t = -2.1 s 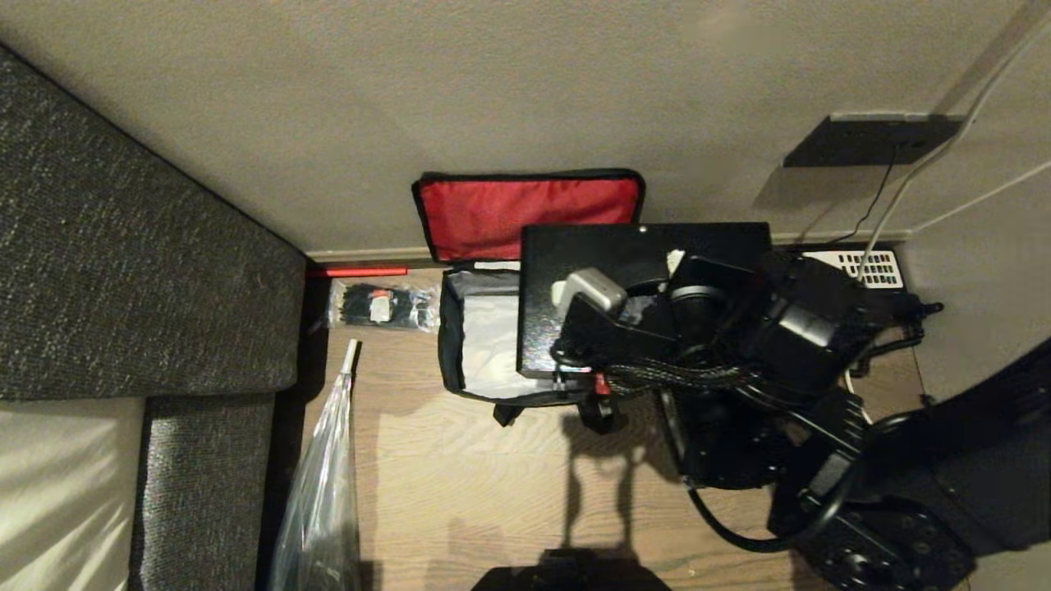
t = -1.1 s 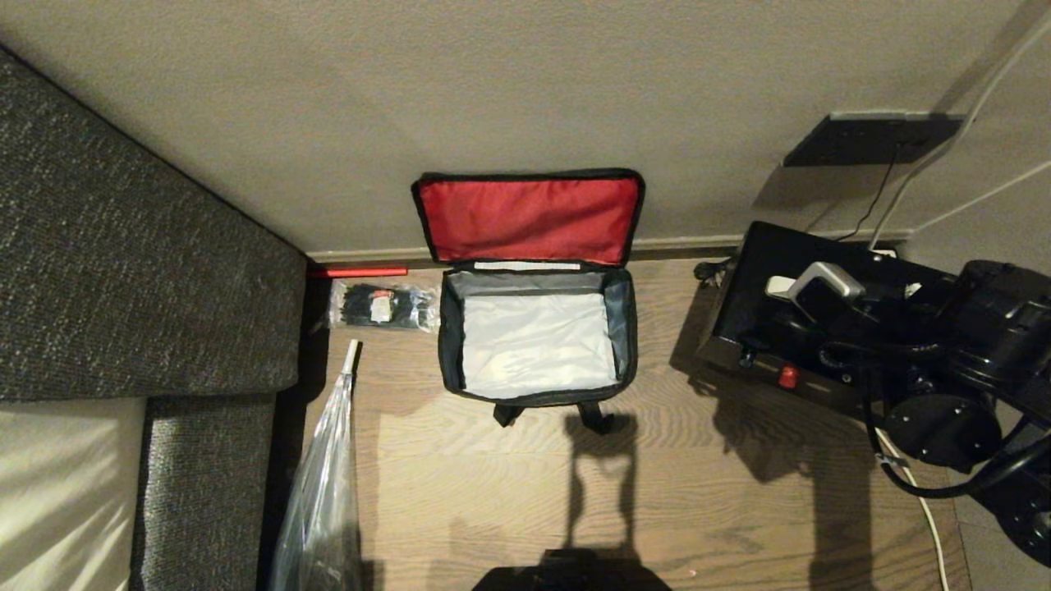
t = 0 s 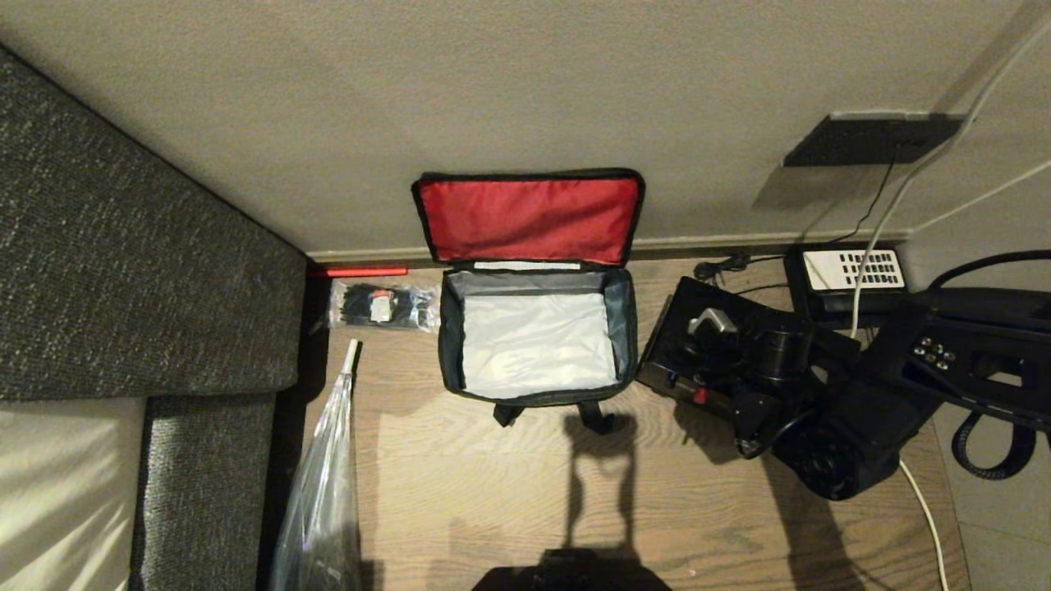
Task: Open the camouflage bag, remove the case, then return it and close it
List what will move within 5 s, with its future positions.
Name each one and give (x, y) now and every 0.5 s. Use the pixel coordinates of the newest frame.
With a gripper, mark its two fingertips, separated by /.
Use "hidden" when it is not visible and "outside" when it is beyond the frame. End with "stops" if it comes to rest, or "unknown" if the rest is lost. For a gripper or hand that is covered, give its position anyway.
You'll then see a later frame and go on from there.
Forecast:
robot's right gripper: (784, 319)/(789, 315) (786, 342)/(813, 316) (814, 358)/(840, 322) (969, 364)/(971, 363) outside outside outside outside outside outside outside

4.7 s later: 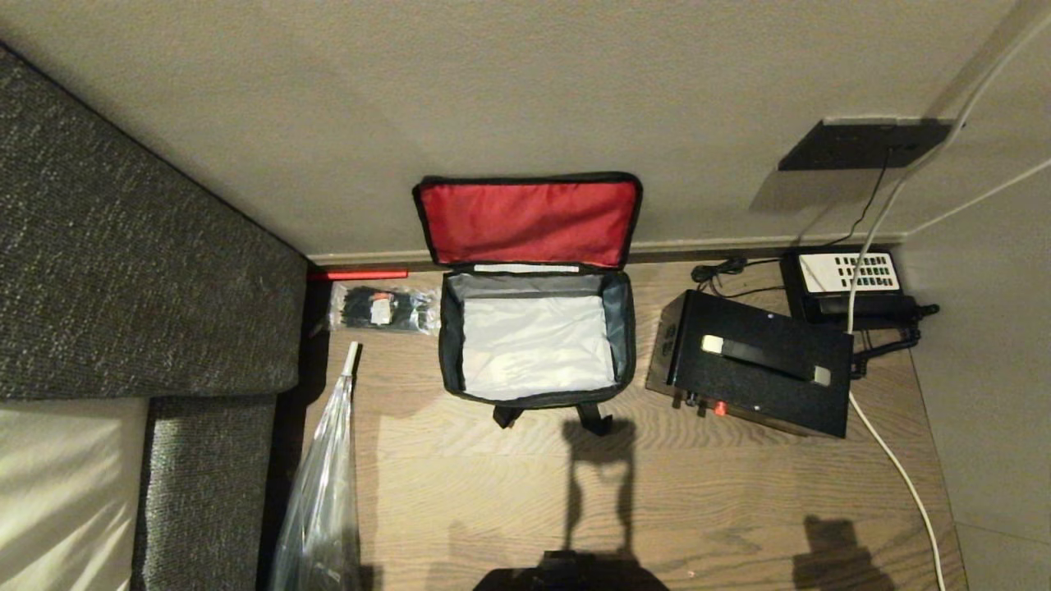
robot's right gripper: outside outside outside outside (829, 380)/(831, 379) (769, 342)/(785, 334) (783, 360)/(828, 328) (803, 358)/(849, 304) (785, 367)/(829, 311) (773, 357)/(815, 303) (767, 359)/(806, 305)

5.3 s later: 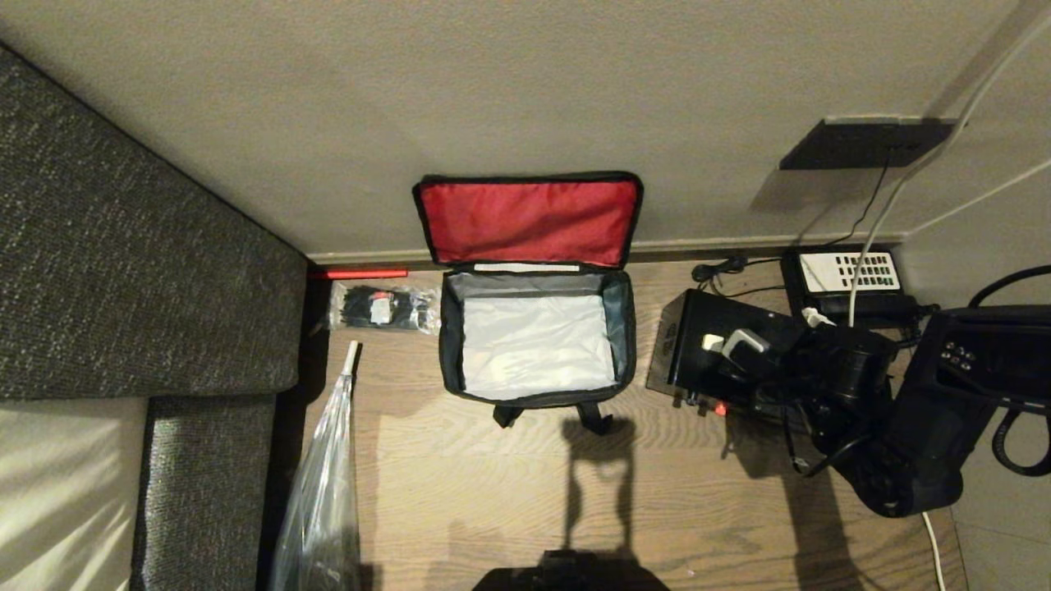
black case with handle: (751, 363) (755, 354) (758, 350) (758, 349) (760, 348) (774, 335) (787, 322) (785, 300) (776, 282) (723, 287) (635, 299)
robot's right gripper: (763, 351)/(803, 299) (766, 319)/(812, 270) (765, 314)/(811, 267) (773, 314)/(804, 283) (785, 307)/(789, 303) (794, 309)/(798, 304) (833, 267)/(838, 261) (847, 229)/(853, 222) (813, 206)/(820, 198) (755, 209)/(762, 199) (653, 235)/(658, 225)

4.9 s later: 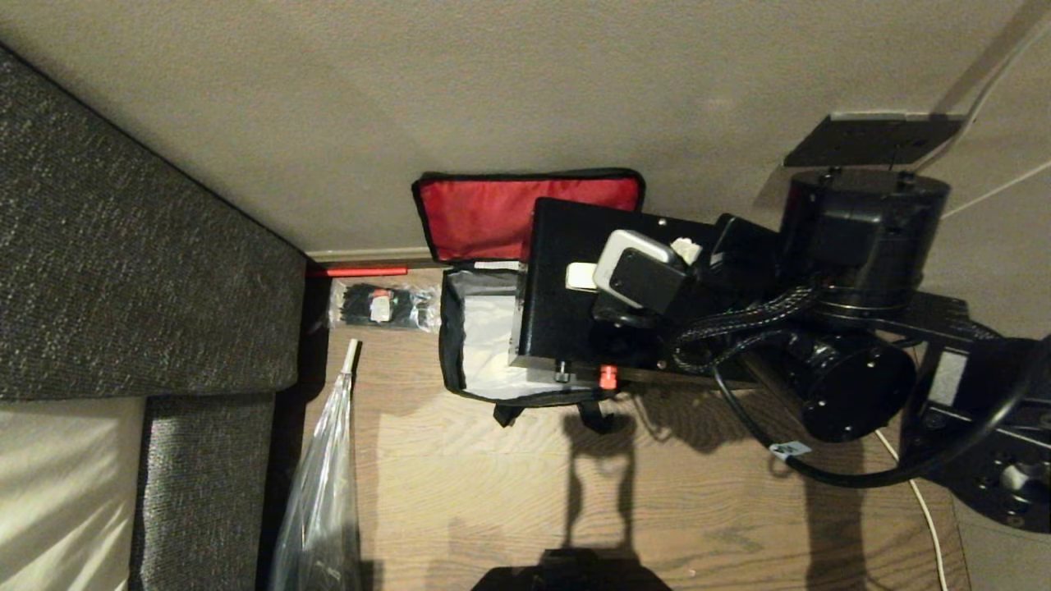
black case with handle: (645, 295) (570, 322) (547, 328) (525, 329) (538, 319) (551, 308) (558, 311) (567, 313) (572, 310) (574, 306) (578, 302)
camouflage bag with red-lined lid: (532, 291) (532, 291) (532, 291) (532, 291) (532, 290) (532, 287) (537, 288) (546, 289) (551, 290) stops
robot's right gripper: (671, 229)/(677, 219) (561, 260)/(565, 251) (518, 262)/(522, 253) (503, 271)/(506, 262) (509, 251)/(512, 243) (530, 247)/(533, 239) (533, 255)/(536, 247) (544, 254)/(546, 245) (551, 253)/(554, 245) (555, 239)/(558, 230) (559, 237)/(562, 229)

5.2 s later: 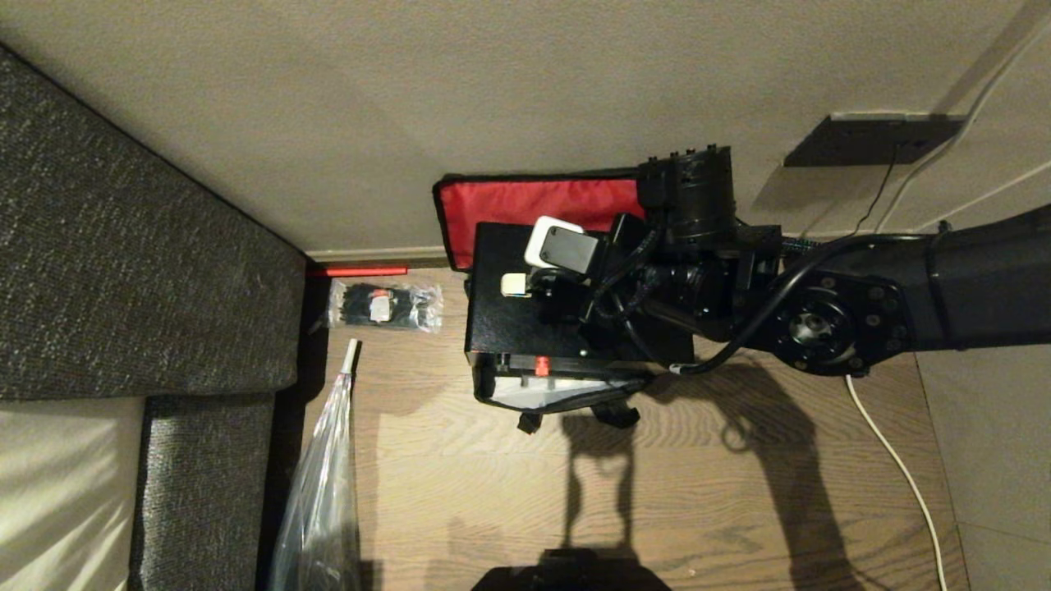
black case with handle: (580, 300) (586, 305) (584, 310) (579, 321) (572, 330) (558, 327) (547, 332) (540, 340) (545, 345) stops
robot's right gripper: (565, 238)/(568, 229) (569, 237)/(573, 228) (564, 250)/(567, 242) (558, 268)/(560, 260) (547, 280)/(550, 272) (538, 276)/(541, 268) (524, 291)/(527, 283) (526, 304)/(529, 298) (528, 321)/(540, 292) (544, 353)/(560, 303) (664, 379)/(665, 377)

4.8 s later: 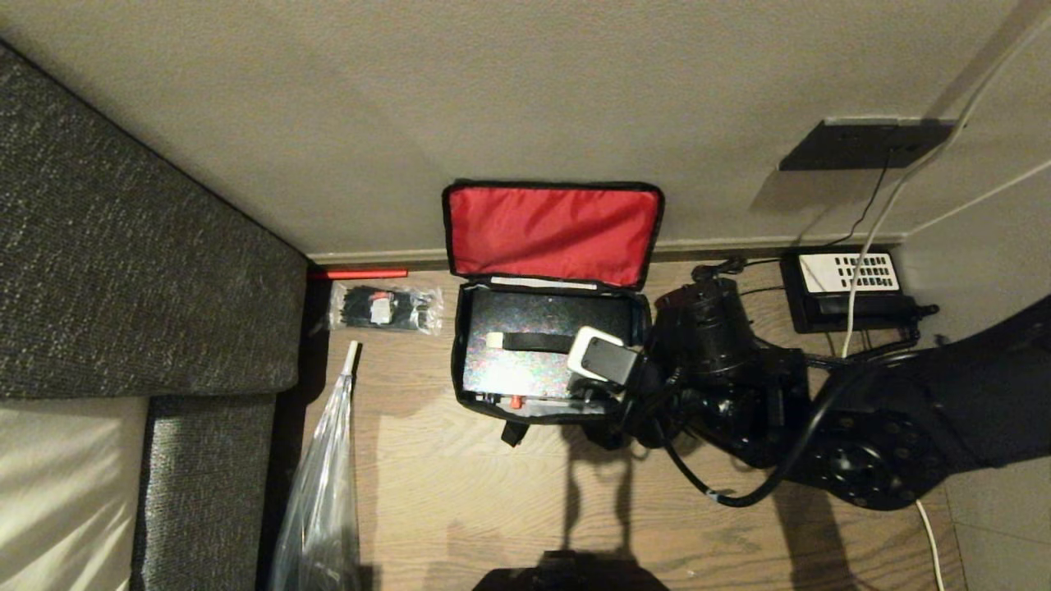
robot's right gripper: (604, 364)/(614, 341) (762, 439)/(763, 437) (753, 367)/(754, 367) (684, 270)/(685, 271) (666, 241)/(679, 248) (639, 214)/(668, 237) (645, 216)/(684, 238) (644, 209)/(684, 234) (643, 206)/(675, 243) (640, 196)/(661, 248) (633, 217)/(657, 270)

